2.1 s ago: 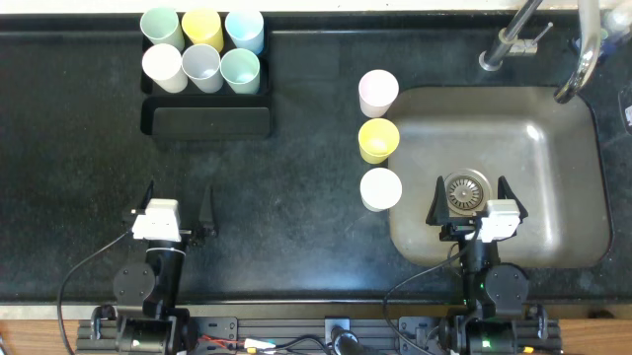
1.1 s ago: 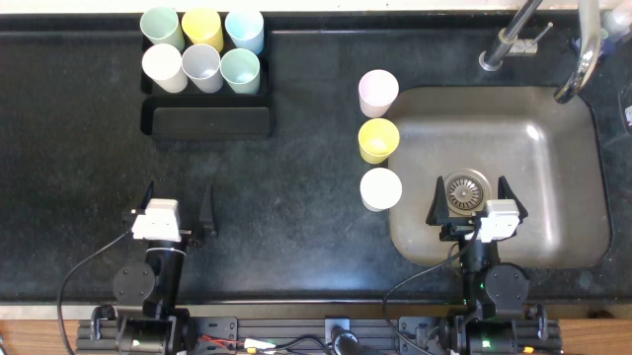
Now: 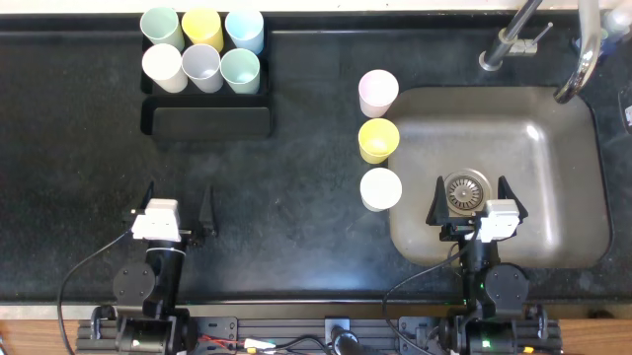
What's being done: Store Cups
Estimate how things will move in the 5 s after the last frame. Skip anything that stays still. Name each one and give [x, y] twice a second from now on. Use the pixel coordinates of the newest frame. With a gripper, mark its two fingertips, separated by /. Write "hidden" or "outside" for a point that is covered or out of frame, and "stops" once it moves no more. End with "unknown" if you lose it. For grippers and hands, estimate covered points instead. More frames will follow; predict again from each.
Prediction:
robot's left gripper: [153, 181]/[206, 185] [153, 181]/[206, 185] [153, 181]/[206, 185] [155, 186]/[205, 186] [175, 70]/[225, 53] [306, 86]/[357, 84] [311, 81]/[362, 80] [321, 95]/[370, 95] [327, 93]/[375, 92] [328, 97]/[375, 96] [355, 95]/[356, 95]

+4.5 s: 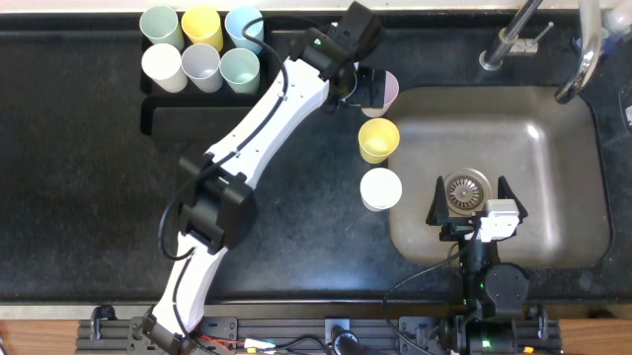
pink cup: [378, 93] [373, 96] [311, 72] [245, 76] [178, 87] [153, 94] [157, 98] [160, 102] [162, 106] [161, 111] [160, 111]
robot's left gripper: [328, 97]/[375, 96] [355, 95]/[356, 95] [311, 80]/[312, 80] [132, 93]/[133, 92] [127, 107]/[128, 107] [132, 101]/[132, 101] [138, 105]/[138, 105] [142, 116]/[143, 115] [141, 118]/[141, 117] [143, 124]/[143, 124] [127, 145]/[160, 111]

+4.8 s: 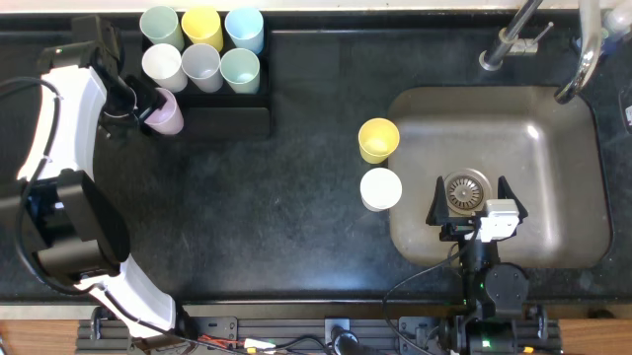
yellow cup: [378, 140] [378, 140] [378, 140] [378, 140] [378, 140] [378, 137] [294, 114] [202, 96] [195, 98] [197, 101] [201, 104]
robot's left gripper: [130, 137]/[156, 111] [119, 130]/[155, 92] [308, 140]/[361, 141] [318, 153]/[367, 156] [330, 146]/[374, 147] [345, 142]/[360, 142] [312, 108]/[313, 108] [171, 105]/[172, 104] [179, 106]/[180, 106] [178, 107]/[179, 107] [185, 109]/[186, 109]

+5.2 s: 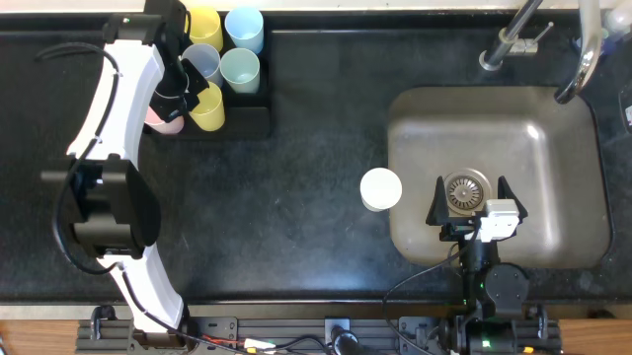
robot's left gripper: [186, 111]/[187, 111] [177, 118]/[196, 103] [129, 99]/[175, 64] [110, 193]/[168, 180] [137, 171]/[192, 171] [150, 183]/[203, 184] stops
robot's right gripper: [442, 178]/[498, 177] [442, 178]/[498, 177] [442, 178]/[498, 177] [442, 178]/[498, 177] [442, 178]/[498, 177] [442, 178]/[498, 177] [442, 178]/[498, 177] [442, 178]/[498, 177] [442, 178]/[497, 177] [435, 194]/[494, 183] [432, 193]/[491, 181]

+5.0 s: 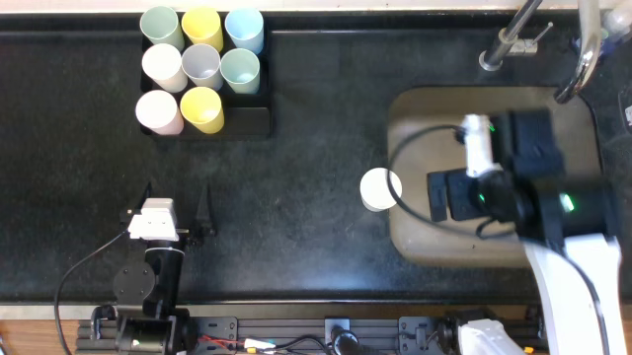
white cup: [380, 189] [380, 189] [380, 189] [380, 189] [377, 188] [356, 158] [299, 121] [258, 114] [255, 112] stops
robot's right gripper: [433, 193]/[492, 182] [395, 197]/[439, 172] [388, 188]/[428, 162] [386, 189]/[422, 164] [400, 174]/[400, 174] [379, 156]/[379, 155] [308, 101]/[308, 101] [273, 104]/[273, 104] [275, 96]/[275, 96] stops

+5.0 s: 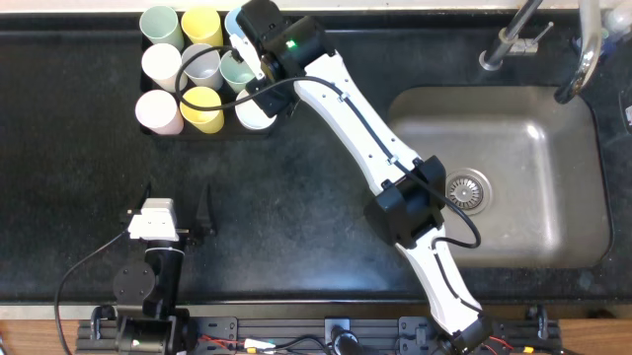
robot's right gripper: [273, 98]/[273, 98] [274, 103]/[274, 103] [274, 105]/[274, 105] [259, 119]/[288, 92] [261, 111]/[295, 79] [368, 62]/[427, 47] [413, 118]/[467, 119] [436, 154]/[488, 158] [473, 158]/[528, 171] [467, 174]/[519, 186] [467, 174]/[519, 185]

